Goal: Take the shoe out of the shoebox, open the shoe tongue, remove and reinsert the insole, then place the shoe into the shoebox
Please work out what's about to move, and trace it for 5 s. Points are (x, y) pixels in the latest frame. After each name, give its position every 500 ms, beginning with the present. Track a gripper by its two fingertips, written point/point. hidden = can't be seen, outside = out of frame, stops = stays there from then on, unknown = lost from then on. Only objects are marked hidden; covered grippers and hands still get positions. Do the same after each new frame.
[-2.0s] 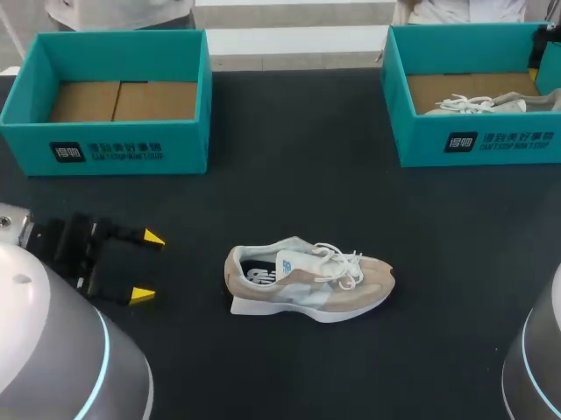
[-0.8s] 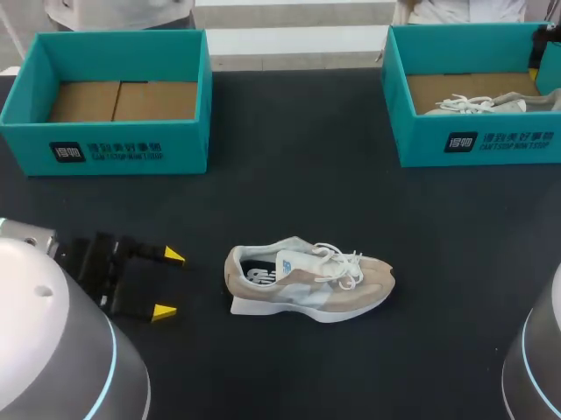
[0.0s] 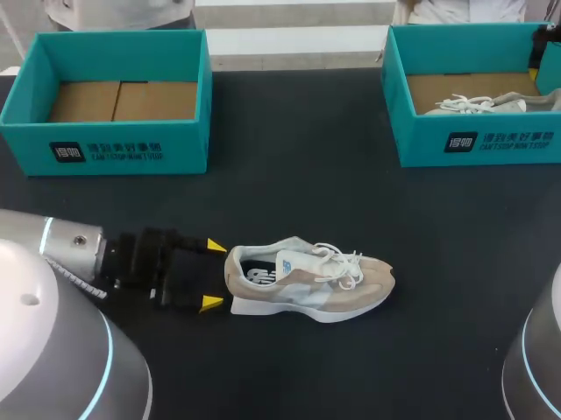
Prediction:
robot's left gripper: (224, 259)/(222, 301) (245, 262)/(242, 305) (253, 266)/(254, 303) (245, 264)/(248, 301) stops
robot's right gripper: (535, 82)/outside (535, 82)/outside (535, 82)/outside (535, 82)/outside (535, 82)/outside (528, 79)/outside (486, 106)/(534, 112) (480, 124)/(529, 130) (443, 151)/(493, 158) (365, 210)/(419, 216) (305, 234)/(359, 237)

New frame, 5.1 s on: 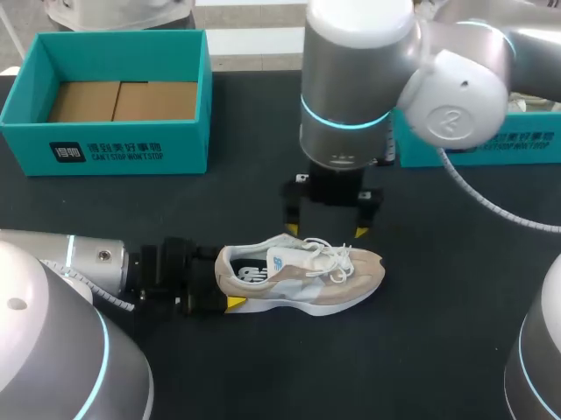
robot's right gripper: (299, 234)/(352, 237) (285, 235)/(338, 238) (268, 250)/(320, 249) (254, 254)/(306, 251) (252, 255)/(303, 250) (252, 257)/(303, 250) (260, 260)/(311, 252) (260, 261)/(311, 254) (261, 261)/(310, 252) (262, 272)/(308, 262) (274, 271)/(318, 258)

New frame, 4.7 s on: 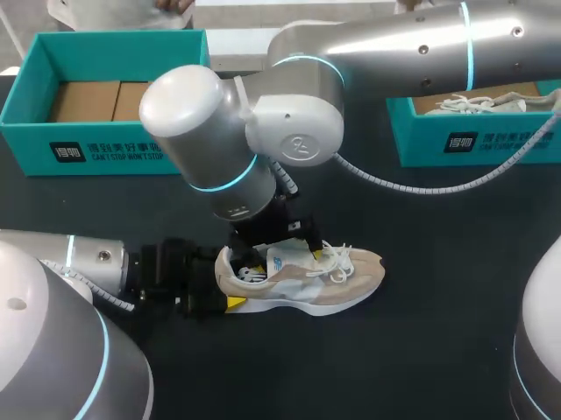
robot's right gripper: (268, 272)/(314, 260) (278, 276)/(321, 262) (296, 267)/(319, 257) (320, 254)/(321, 253) (350, 251)/(351, 250) (364, 261)/(365, 261) (361, 263)/(396, 261) (341, 246)/(390, 241) (298, 213)/(351, 207) (251, 228)/(284, 215) (249, 239)/(249, 239)

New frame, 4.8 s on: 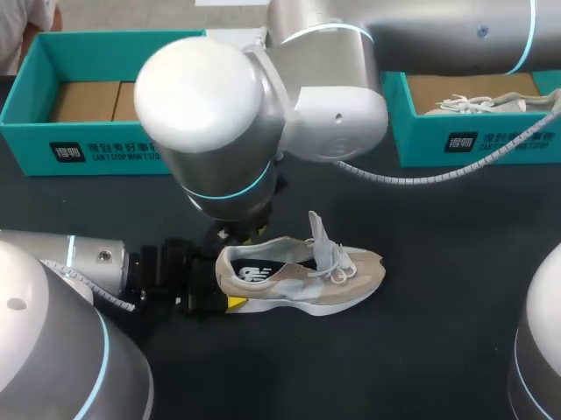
black insole with white logo: (297, 280) (297, 280) (297, 280) (297, 280) (297, 280) (297, 280) (296, 277) (291, 262) (281, 257) (266, 260) (260, 261)
robot's right gripper: (248, 241)/(257, 234) (253, 241)/(253, 241) (271, 265)/(271, 265) (275, 262)/(275, 262) (280, 273)/(282, 264) (275, 276)/(277, 264) (275, 282)/(276, 281) (296, 249)/(296, 249) (268, 235)/(268, 234) (240, 244)/(241, 238) (244, 249)/(252, 223)

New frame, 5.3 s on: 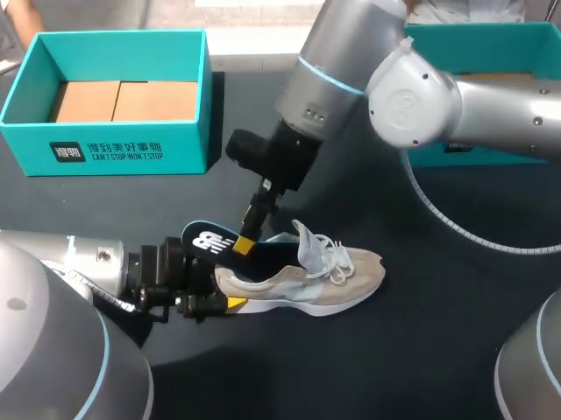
black insole with white logo: (260, 261) (259, 262) (257, 263) (249, 251) (230, 208) (233, 197) (242, 148) (275, 139) (300, 149) (308, 145) (341, 151)
robot's right gripper: (240, 254)/(248, 229) (233, 259)/(237, 247) (231, 266)/(234, 256) (227, 264)/(227, 263) (198, 189)/(199, 189) (201, 176)/(202, 176) (217, 115)/(218, 115) (259, 110)/(260, 110) (283, 118)/(283, 118) (292, 104)/(292, 105) (324, 111)/(324, 112)

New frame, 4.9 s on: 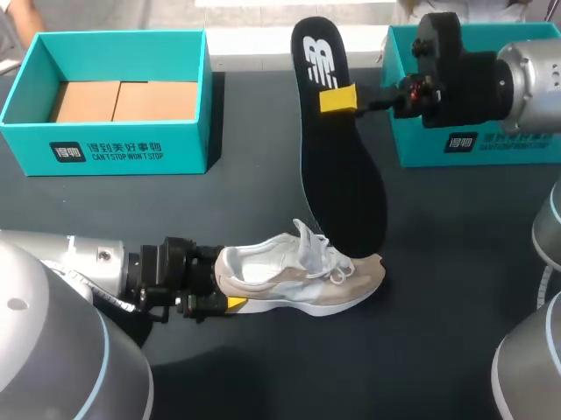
black insole with white logo: (339, 148) (346, 164) (353, 180) (360, 196) stops
robot's left gripper: (242, 266)/(245, 301) (242, 266)/(245, 301) (242, 266)/(245, 301) (243, 266)/(245, 302) (229, 262)/(232, 304) (224, 258)/(226, 301) (219, 244)/(220, 287) (216, 235)/(216, 277) (223, 236)/(219, 276) (227, 235)/(228, 275) (239, 230)/(243, 269)
robot's right gripper: (318, 108)/(318, 109) (336, 132)/(336, 133) (343, 153)/(342, 154) stops

